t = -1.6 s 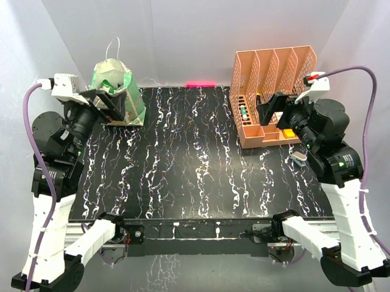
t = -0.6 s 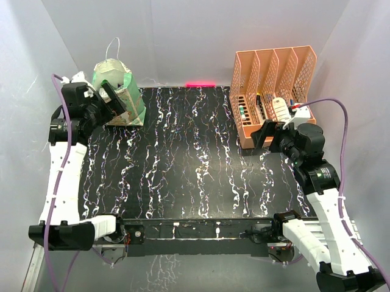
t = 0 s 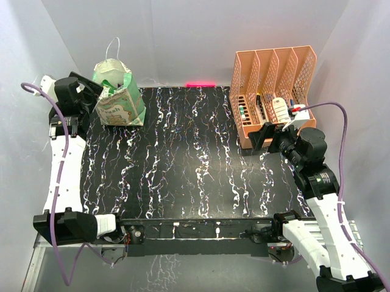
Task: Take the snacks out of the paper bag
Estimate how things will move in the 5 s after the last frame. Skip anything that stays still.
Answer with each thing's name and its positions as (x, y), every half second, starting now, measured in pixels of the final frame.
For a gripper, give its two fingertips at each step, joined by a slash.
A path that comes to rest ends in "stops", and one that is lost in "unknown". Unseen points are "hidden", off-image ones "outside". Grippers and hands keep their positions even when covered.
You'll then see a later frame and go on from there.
green paper bag: (118, 95) (118, 95) (118, 96) (117, 102) (117, 109) (117, 120) (117, 129) (117, 137) (117, 137) (123, 136) (158, 134)
green and yellow snack packet: (107, 92) (107, 92) (107, 94) (107, 102) (108, 111) (108, 125) (107, 134) (105, 140) (106, 140) (113, 136) (161, 125)
robot's left gripper: (84, 107)/(95, 85) (85, 107)/(100, 92) (94, 103)/(100, 97) (103, 104)/(103, 104) (112, 118)/(112, 118) (112, 147)/(112, 147) (95, 163)/(96, 162) (81, 168)/(82, 168) (81, 168)/(81, 168) (84, 156)/(86, 155) (102, 132)/(109, 128)
robot's right gripper: (249, 133)/(270, 131) (248, 134)/(270, 130) (247, 136)/(268, 132) (245, 136)/(266, 132) (236, 138)/(255, 133) (212, 138)/(229, 131) (155, 135)/(172, 126) (112, 110)/(129, 103) (106, 99)/(115, 96) (131, 98)/(132, 98) (179, 118)/(180, 118)

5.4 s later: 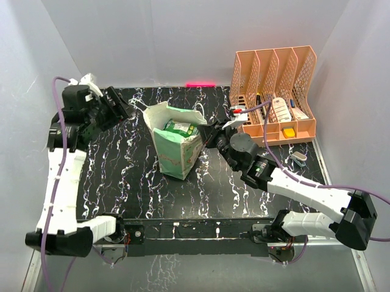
green paper bag: (175, 137) (177, 139) (178, 139) (178, 139) (177, 139) (176, 139) (165, 137) (154, 135) (151, 137) (160, 147) (161, 155)
green and yellow snack packet: (181, 130) (183, 130) (184, 131) (184, 131) (182, 130) (182, 130) (171, 129) (160, 128) (157, 130) (167, 139) (170, 150)
robot's left gripper: (120, 117)/(133, 109) (135, 120)/(143, 112) (138, 116)/(143, 110) (139, 118)/(145, 112) (141, 114)/(146, 108) (140, 107)/(141, 106) (121, 89)/(121, 89) (120, 85)/(120, 85) (124, 89)/(124, 89) (143, 99)/(143, 99) (155, 114)/(155, 114)
robot's right gripper: (198, 125)/(200, 125) (202, 125)/(203, 125) (203, 125)/(204, 125) (202, 125)/(203, 125) (200, 124)/(202, 124) (200, 124)/(202, 124) (186, 127)/(187, 127) (181, 132)/(182, 132) (180, 136)/(193, 134) (199, 141)/(223, 134) (183, 152)/(190, 147)

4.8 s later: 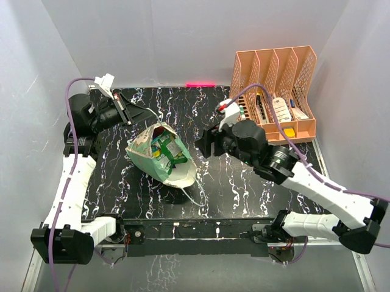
green and yellow snack packet: (171, 150) (170, 150) (169, 153) (162, 161) (166, 154) (166, 153) (166, 152) (167, 152) (182, 153) (210, 144) (225, 130)
teal Fox's candy packet: (158, 148) (159, 149) (160, 150) (155, 152) (160, 151) (160, 151) (161, 151) (163, 151) (167, 152) stops
robot's left gripper: (154, 112)/(154, 112) (154, 115)/(154, 115) (154, 117)/(154, 117) (154, 119)/(154, 119) (154, 119)/(154, 119) (153, 120)/(154, 120) (153, 122)/(153, 122) (151, 124)/(151, 124) (150, 125)/(150, 125) stops
robot's right gripper: (195, 142)/(209, 135) (169, 168)/(173, 165) (160, 174)/(163, 170) (161, 175)/(165, 171) (162, 164)/(179, 153) (155, 159)/(173, 148) (162, 153)/(165, 150) (163, 151)/(165, 150) (180, 156)/(182, 154) (214, 139)/(216, 138) (224, 122)/(226, 122)

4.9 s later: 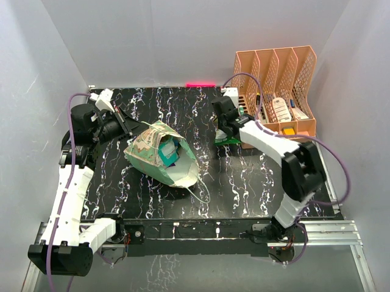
teal Fox's candy packet: (168, 153) (168, 153) (168, 153) (168, 153) (169, 154) (169, 154) (169, 155) (172, 158) (176, 161) (201, 150) (218, 133)
robot's right gripper: (226, 122)/(227, 122) (221, 117)/(223, 117) (214, 123)/(226, 122) (209, 143)/(224, 142) (180, 173)/(189, 160) (177, 175)/(174, 157) (171, 166)/(165, 153) (173, 166)/(172, 164) (179, 160)/(179, 159) (212, 157)/(213, 155) (224, 133)/(224, 131)

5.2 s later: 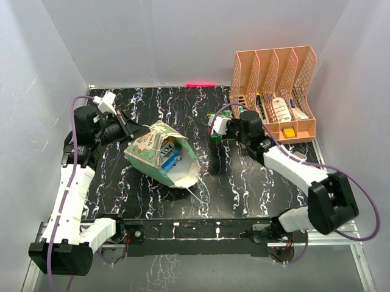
blue snack packet: (171, 160) (171, 160) (171, 160) (171, 160) (171, 160) (171, 160) (171, 161) (170, 163) (169, 167) (168, 168) hidden
robot's left gripper: (149, 129)/(149, 129) (149, 127)/(149, 127) (149, 127)/(149, 127) (149, 127)/(149, 127) (149, 127)/(149, 127) (148, 129)/(149, 129) (147, 143)/(148, 143) (149, 143)/(149, 143) (151, 146)/(151, 146) stops
robot's right gripper: (228, 122)/(228, 120) (224, 108)/(224, 106) (223, 112)/(224, 111) (224, 124)/(224, 122) (226, 133)/(228, 122) (221, 137)/(230, 120) (184, 182)/(184, 165) (168, 170)/(169, 166) (161, 173)/(162, 167) (168, 171)/(168, 159) (148, 167)/(149, 149)

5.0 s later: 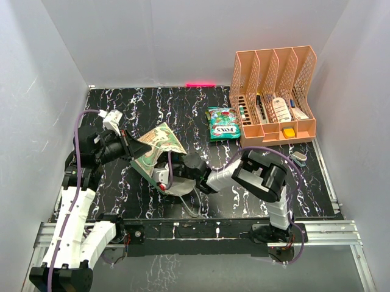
purple snack packet: hidden hidden hidden (168, 170) (168, 168) (168, 164) (173, 165) (187, 164) (206, 141) (215, 118) (216, 114)
robot's left gripper: (151, 146)/(151, 146) (150, 146)/(150, 146) (147, 145)/(147, 145) (146, 143)/(146, 143) (146, 143)/(146, 143) (145, 143)/(146, 143) (144, 142)/(144, 142) stops
robot's right gripper: (147, 166)/(148, 149) (147, 158)/(148, 152) (158, 159)/(159, 158) (170, 169)/(170, 166) (177, 176)/(173, 161) (172, 164)/(171, 160) (174, 159)/(174, 157) (199, 166)/(199, 164) (220, 139)/(221, 137) (225, 115)/(226, 114) (227, 113)/(228, 112)

